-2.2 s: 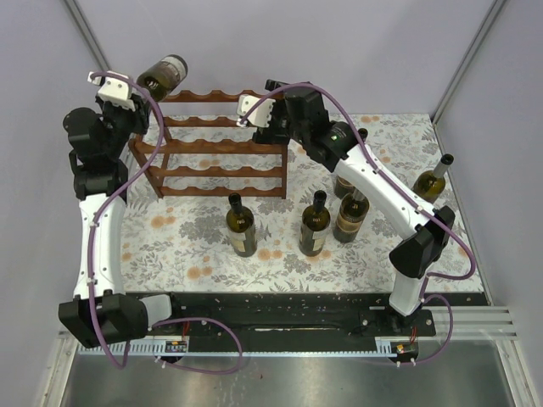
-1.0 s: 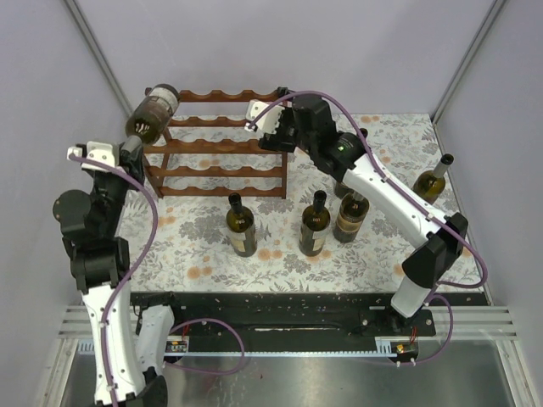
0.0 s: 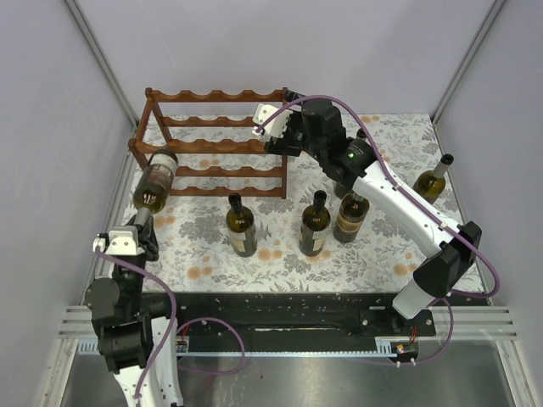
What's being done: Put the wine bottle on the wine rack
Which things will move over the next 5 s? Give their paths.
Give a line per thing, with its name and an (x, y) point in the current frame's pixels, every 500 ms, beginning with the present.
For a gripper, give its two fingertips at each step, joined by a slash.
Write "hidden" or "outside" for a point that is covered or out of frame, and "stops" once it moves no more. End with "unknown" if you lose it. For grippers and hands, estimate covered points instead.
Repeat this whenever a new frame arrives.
green wine bottle with brown and white label: (154, 186) (156, 185) (157, 184) (159, 183) (160, 181) (160, 180) (162, 177) (163, 172) (166, 161) (168, 155) (170, 149)
robot's left gripper: (137, 214)/(149, 215) (143, 223)/(154, 223) (143, 212)/(154, 212) (147, 207)/(159, 208) (150, 206)/(161, 207) (150, 202)/(161, 206) (154, 207)/(164, 210) (154, 204)/(163, 209) (155, 196)/(164, 201) (156, 190)/(164, 196) (157, 184)/(165, 189)
robot's right gripper: (285, 133)/(298, 101) (284, 132)/(298, 100) (283, 134)/(296, 101) (282, 135)/(294, 103) (282, 136)/(294, 104) (280, 136)/(292, 104) (280, 136)/(292, 104) (281, 136)/(292, 104) (281, 136)/(291, 105) stops

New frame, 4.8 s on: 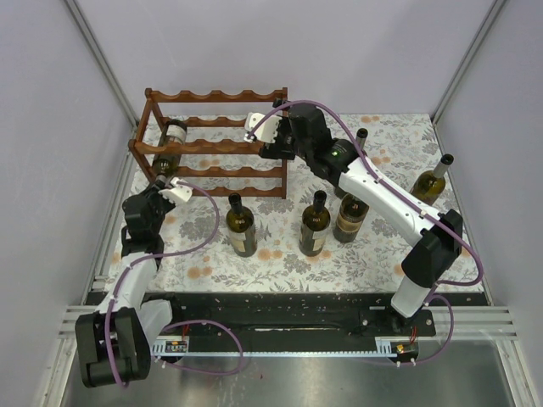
green wine bottle with brown and white label: (170, 150) (170, 148) (170, 146) (170, 145) (171, 143) (172, 141) stops
robot's left gripper: (157, 185)/(165, 191) (158, 182)/(165, 188) (159, 182)/(166, 188) (159, 181)/(165, 187) (162, 177)/(168, 182) (163, 174)/(169, 180) (163, 170)/(168, 176) (165, 169)/(170, 174) stops

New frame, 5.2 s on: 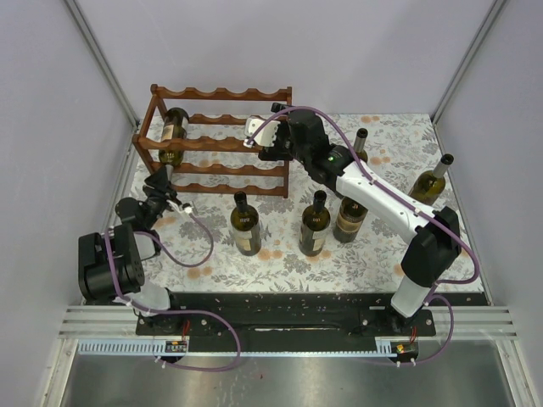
robot's left gripper: (168, 168)/(170, 174) (168, 168)/(169, 173) (170, 168)/(170, 173) (169, 167)/(170, 172) (170, 166)/(172, 171) (169, 166)/(172, 175) (165, 168)/(175, 184) (159, 171)/(175, 190) (125, 159)/(152, 173) (135, 172)/(162, 189) (104, 131)/(144, 141)
robot's right gripper: (280, 140)/(289, 109) (280, 140)/(289, 109) (279, 139)/(288, 108) (279, 138)/(288, 108) (279, 138)/(288, 108) (279, 138)/(288, 108) (279, 138)/(288, 108) (279, 138)/(289, 108) (280, 143)/(294, 114) (282, 144)/(301, 116) (310, 122)/(339, 99)

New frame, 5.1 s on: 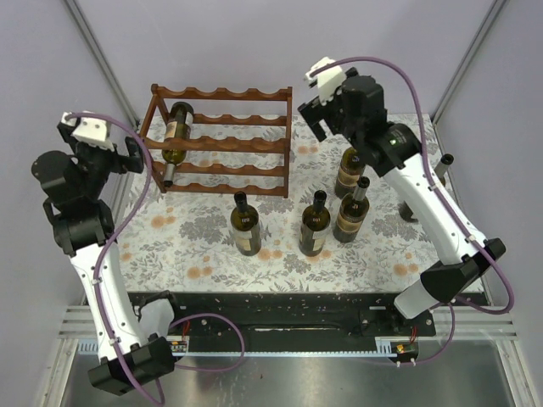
green wine bottle with brown and gold label: (350, 168) (350, 168) (350, 168) (350, 168) (350, 168) (351, 166) (354, 138) (343, 116) (330, 110) (327, 115) (323, 117)
robot's left gripper: (102, 128)/(142, 137) (117, 118)/(152, 123) (152, 112)/(184, 119) (170, 112)/(199, 120) (172, 112)/(202, 121) (175, 114)/(205, 124) (204, 118)/(230, 132) (260, 113)/(282, 134) (297, 115)/(310, 145) (308, 116)/(316, 150) (311, 126)/(316, 153)
robot's right gripper: (317, 118)/(347, 96) (357, 115)/(392, 101) (361, 120)/(394, 109) (351, 138)/(378, 130) (350, 145)/(369, 140) (354, 144)/(363, 141) (357, 115)/(368, 112) (350, 91)/(360, 87) (352, 82)/(362, 76) (345, 85)/(354, 80) (342, 87)/(351, 82)

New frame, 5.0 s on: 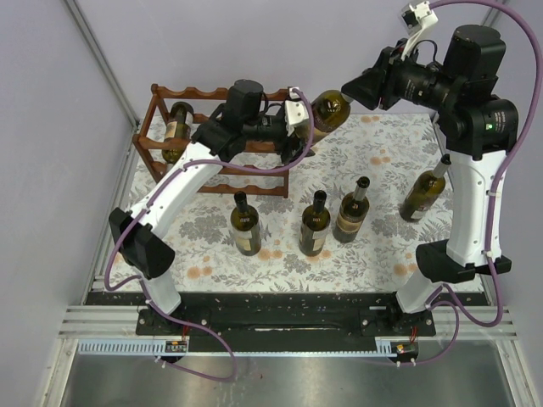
green wine bottle with brown and gold label: (323, 117) (323, 119) (318, 117) (287, 91) (275, 89) (262, 97) (250, 111) (246, 114) (245, 114) (245, 116) (245, 118)
robot's left gripper: (311, 126)/(316, 153) (309, 129)/(314, 157) (303, 135)/(309, 159) (276, 113)/(287, 137) (258, 101)/(271, 128) (234, 99)/(246, 127) (219, 88)/(222, 118) (217, 81)/(215, 108) (217, 83)/(215, 109) stops
robot's right gripper: (342, 87)/(351, 82) (341, 90)/(351, 84) (335, 85)/(358, 70) (336, 80)/(362, 63) (323, 95)/(346, 69) (311, 105)/(334, 73) (296, 120)/(317, 85) (285, 136)/(303, 107) (276, 143)/(290, 121) (276, 144)/(283, 132) (276, 147)/(281, 137)

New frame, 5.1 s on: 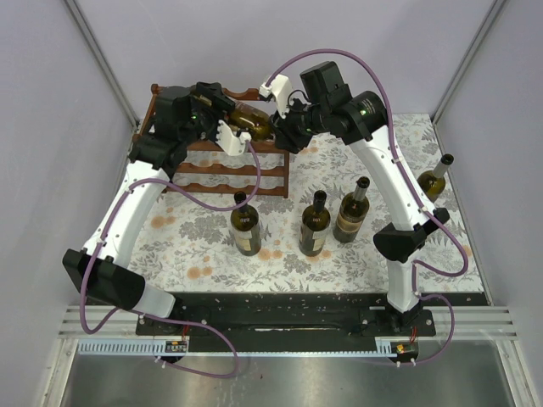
green wine bottle with brown and gold label: (245, 119) (245, 120) (245, 116) (242, 114) (244, 126) (246, 129) (246, 127) (247, 126) (247, 127) (249, 129) (250, 131)
robot's left gripper: (219, 86)/(215, 113) (219, 87)/(216, 113) (217, 76)/(214, 106) (205, 75)/(205, 104) (194, 83)/(193, 111) (190, 77)/(189, 103) (189, 73)/(188, 100) (170, 47)/(182, 81) (204, 78)/(215, 115) (231, 114)/(231, 148) (243, 117)/(241, 149)
robot's right gripper: (276, 147)/(281, 137) (274, 148)/(280, 139) (273, 146)/(279, 137) (271, 143)/(277, 135) (271, 142)/(279, 134) (271, 138)/(279, 130) (269, 133)/(277, 125) (269, 131)/(277, 123) (271, 134)/(279, 126) (273, 137)/(281, 129) (276, 143)/(283, 134)

